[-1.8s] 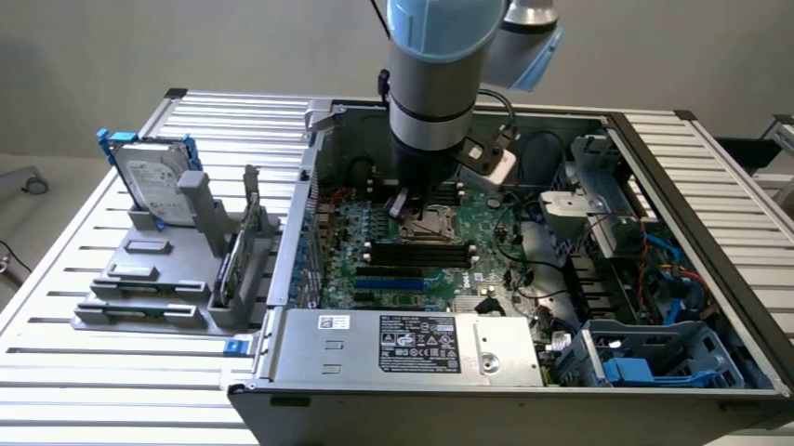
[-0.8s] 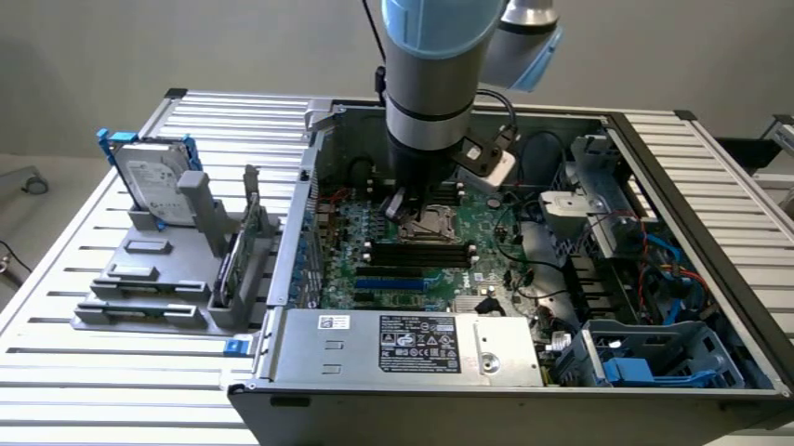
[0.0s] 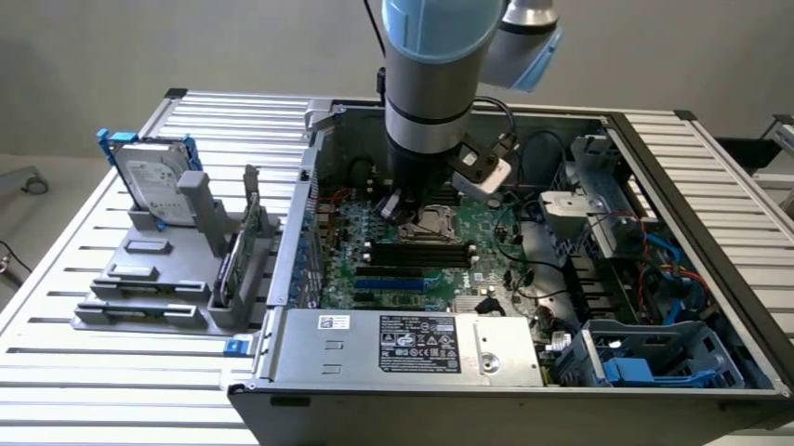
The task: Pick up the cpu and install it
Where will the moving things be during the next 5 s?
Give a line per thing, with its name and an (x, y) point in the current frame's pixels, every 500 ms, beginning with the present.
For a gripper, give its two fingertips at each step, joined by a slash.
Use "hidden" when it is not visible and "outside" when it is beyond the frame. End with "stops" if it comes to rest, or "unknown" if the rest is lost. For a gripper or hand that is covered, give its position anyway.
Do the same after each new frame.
gripper: (415, 219)/(415, 219) (412, 221)/(412, 221) (409, 223)/(409, 222) (406, 222)/(406, 222) (404, 222)/(404, 222) (403, 224)/(403, 224) (402, 226)/(402, 226) (399, 228)/(400, 228) stops

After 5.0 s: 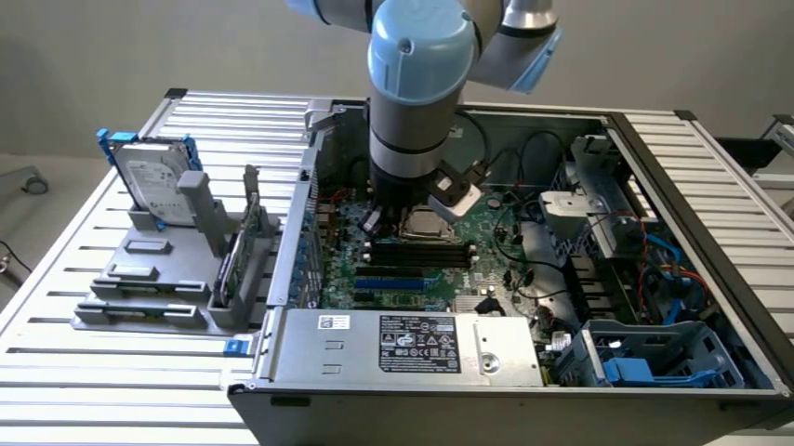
gripper: (397, 232)/(397, 232) (396, 234)/(397, 234) (396, 235)/(396, 235) (395, 235)/(395, 235) (395, 236)/(395, 236) (395, 236)/(395, 236) (395, 235)/(395, 234) (395, 228)/(395, 228) (394, 221)/(394, 221) (392, 218)/(393, 218) (391, 215)/(391, 215)

